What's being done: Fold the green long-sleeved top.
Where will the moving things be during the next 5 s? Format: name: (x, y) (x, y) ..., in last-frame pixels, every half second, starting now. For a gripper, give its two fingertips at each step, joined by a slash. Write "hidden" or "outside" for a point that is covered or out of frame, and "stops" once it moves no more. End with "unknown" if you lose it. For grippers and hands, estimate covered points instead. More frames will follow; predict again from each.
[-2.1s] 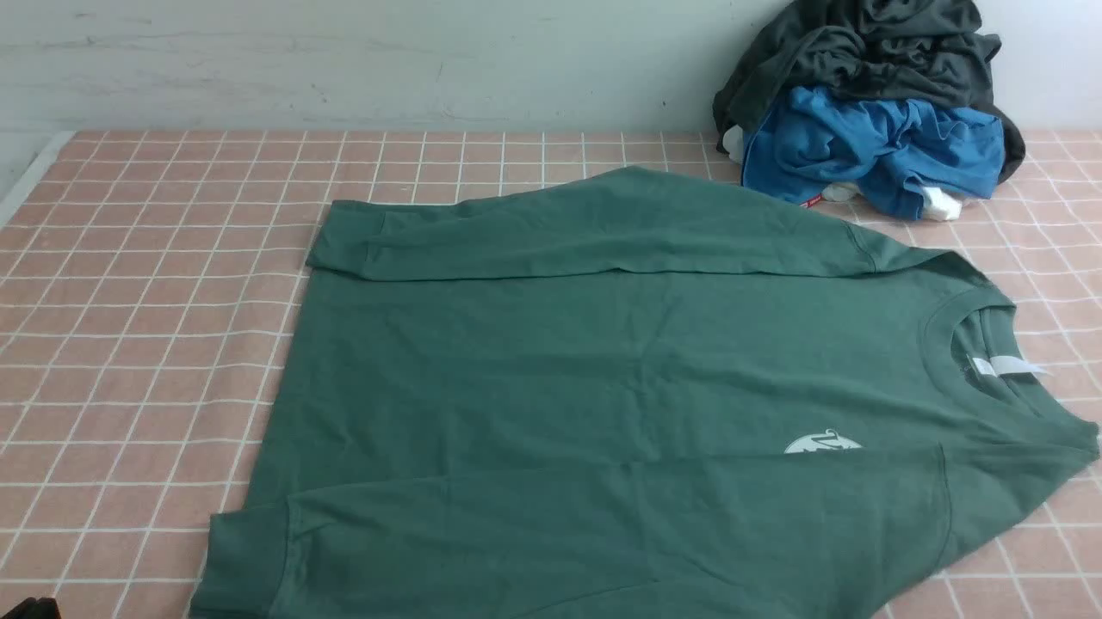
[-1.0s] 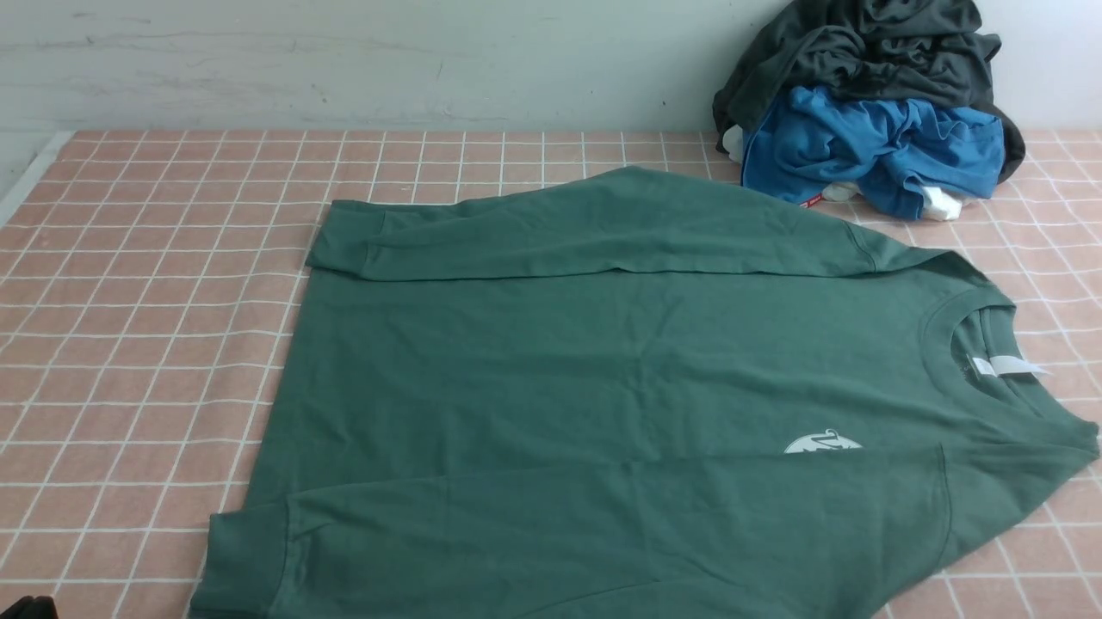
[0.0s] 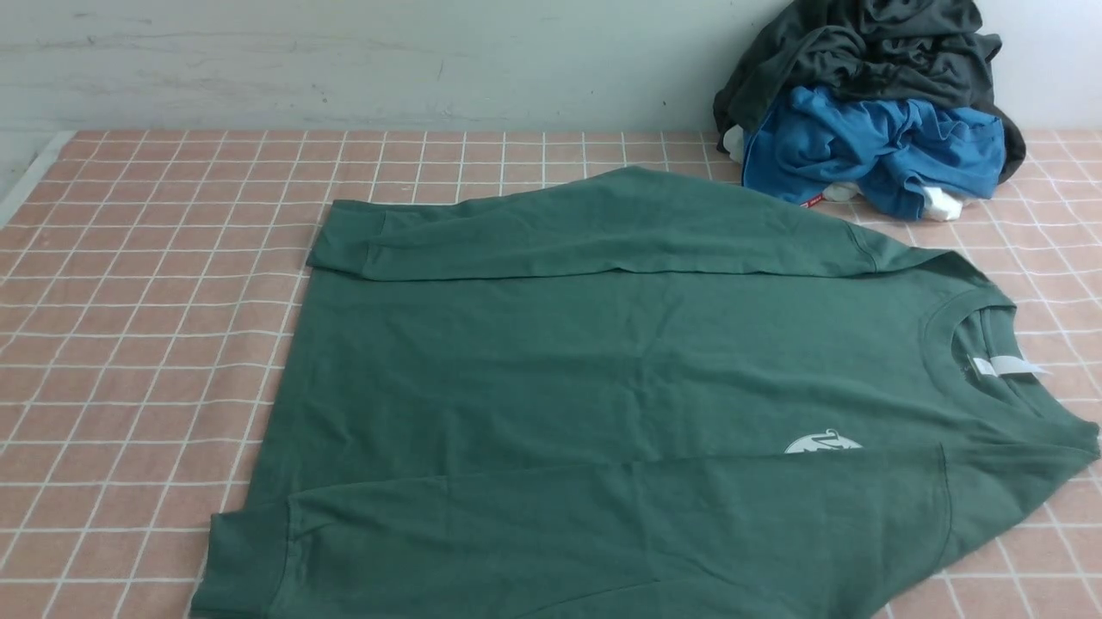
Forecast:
robot's left gripper: outside (188, 508)/(199, 508) (226, 513)/(285, 511) (222, 532)/(283, 522) (220, 542)/(265, 537) (255, 426)/(261, 426) (241, 506)/(249, 506) (232, 514)/(264, 516) (296, 392)/(296, 392) (268, 232)/(269, 232) (277, 295)/(277, 295)
robot's right gripper: outside (1054, 537)/(1054, 537) (928, 517)/(928, 517) (926, 516)/(926, 516) (924, 512)/(924, 512) (920, 512)/(920, 512) (919, 512)/(919, 512) (917, 513)/(917, 513) (919, 512)/(919, 512) (927, 512)/(927, 512) (891, 439)/(903, 435)

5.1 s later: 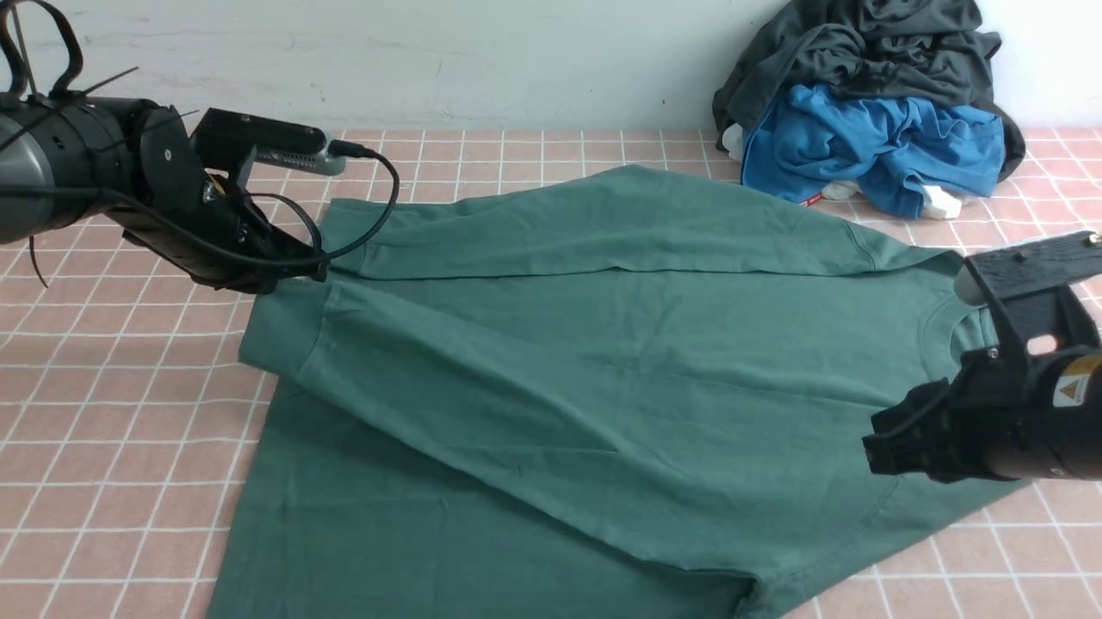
robot's left gripper: (280, 282)/(281, 282) (299, 225)/(346, 227) (326, 249)/(340, 249) (299, 220)/(299, 220) (272, 347)/(273, 348) (295, 346)/(346, 369) outside outside (227, 589)/(227, 589) outside outside
robot's right gripper: (883, 431)/(898, 426) (877, 411)/(896, 405) (875, 400)/(895, 393) (877, 409)/(896, 402) (903, 380)/(923, 371) (905, 406)/(925, 399) (885, 420)/(904, 412) (884, 421)/(903, 413) (885, 431)/(901, 416) (906, 508)/(922, 476) (864, 446)/(887, 418)

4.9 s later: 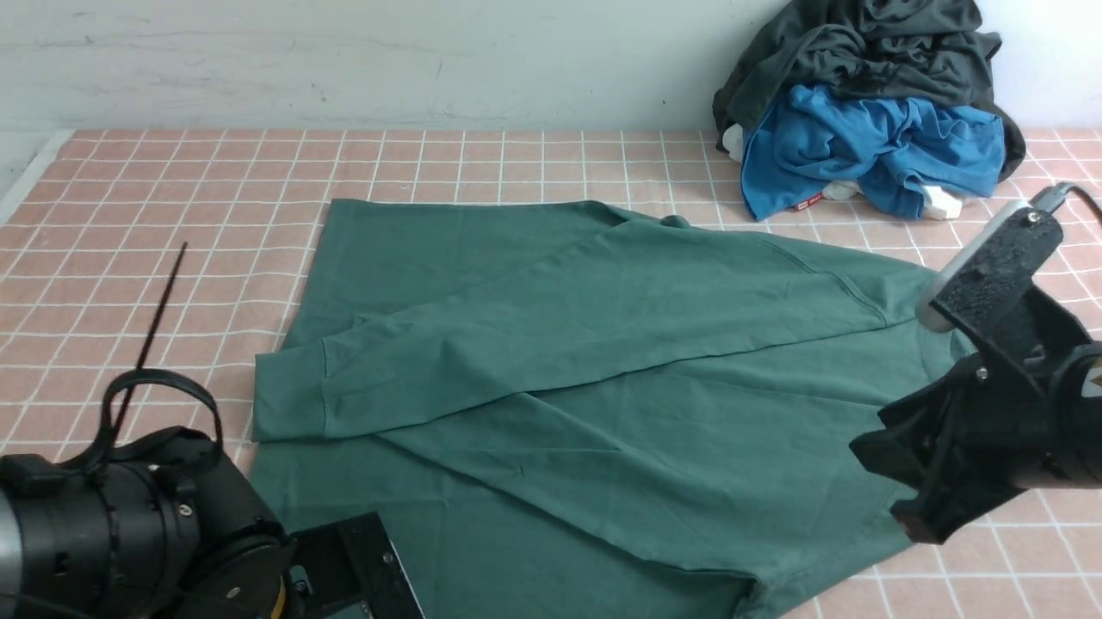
green long-sleeved top: (615, 414) (622, 407) (621, 406) (616, 409) (599, 349) (603, 316) (599, 311) stops
robot's left gripper: outside (246, 583)/(247, 584) (212, 548)/(213, 550) (215, 568)/(217, 569) (222, 359)/(225, 360) (302, 233)/(306, 235) (269, 168)/(312, 176) (412, 270)/(414, 271) (314, 136)/(314, 136) (244, 198)/(244, 198) (64, 386)/(65, 386)
robot's right gripper: (864, 451)/(887, 424) (873, 429)/(897, 401) (929, 549)/(941, 477) (927, 539)/(928, 527) (919, 362)/(920, 361) (816, 242)/(818, 240) (804, 201)/(827, 192) (642, 273)/(642, 272) (780, 146)/(797, 141) (935, 335)/(1004, 332) (931, 326)/(938, 326)

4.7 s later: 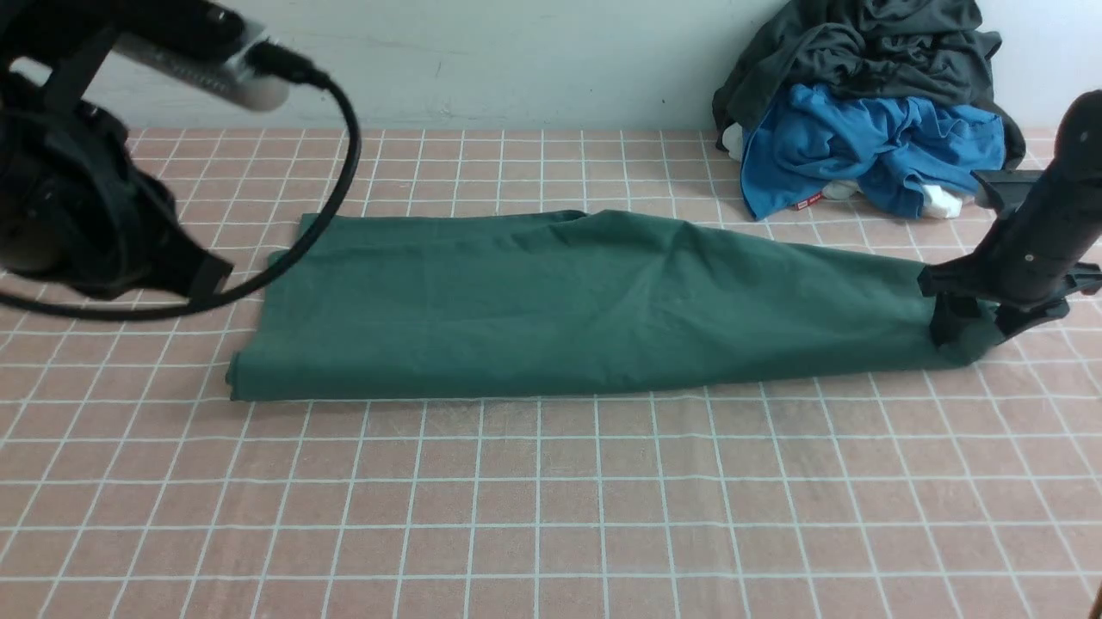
green long-sleeved top: (596, 306) (608, 308) (604, 310) (600, 312) (596, 315) (572, 318) (563, 320) stops
robot's left gripper: (183, 270)/(183, 270) (2, 440)/(2, 440) (60, 438)/(60, 439) (76, 437)/(76, 437) (72, 439)/(72, 439) (26, 397)/(26, 397) outside outside stops
robot's right gripper: (930, 341)/(975, 339) (979, 320)/(982, 320) (960, 112)/(963, 112) (484, 249)/(494, 246) (470, 259)/(505, 238) (374, 330)/(374, 330) outside (800, 413)/(800, 413) (910, 571)/(910, 571) outside outside

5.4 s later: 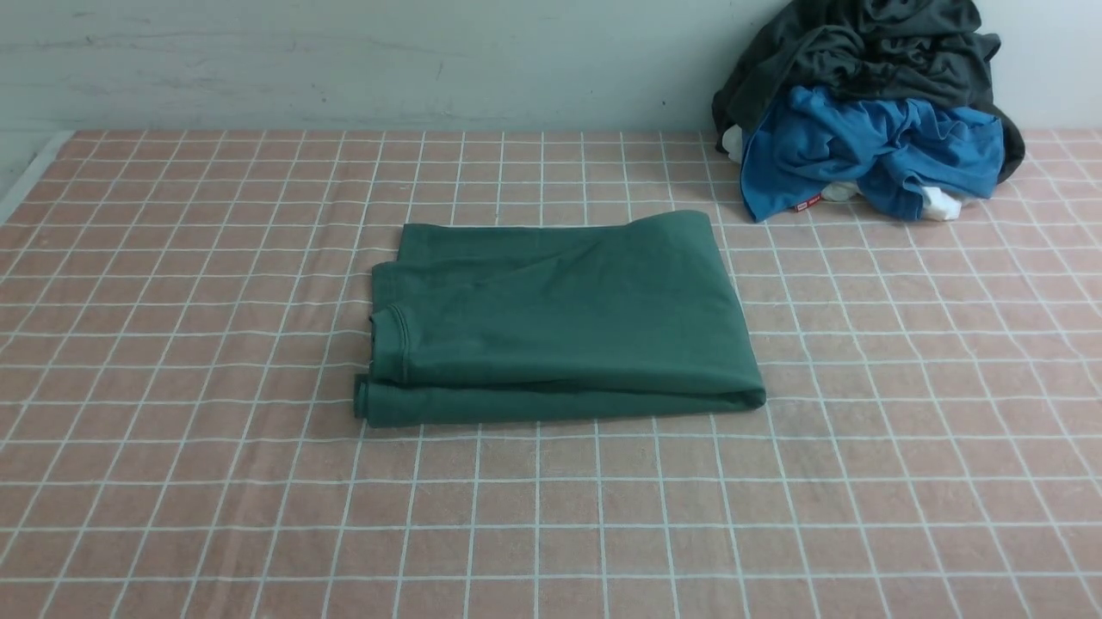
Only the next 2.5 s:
robot's left gripper: outside (10, 601)/(10, 601) outside stops

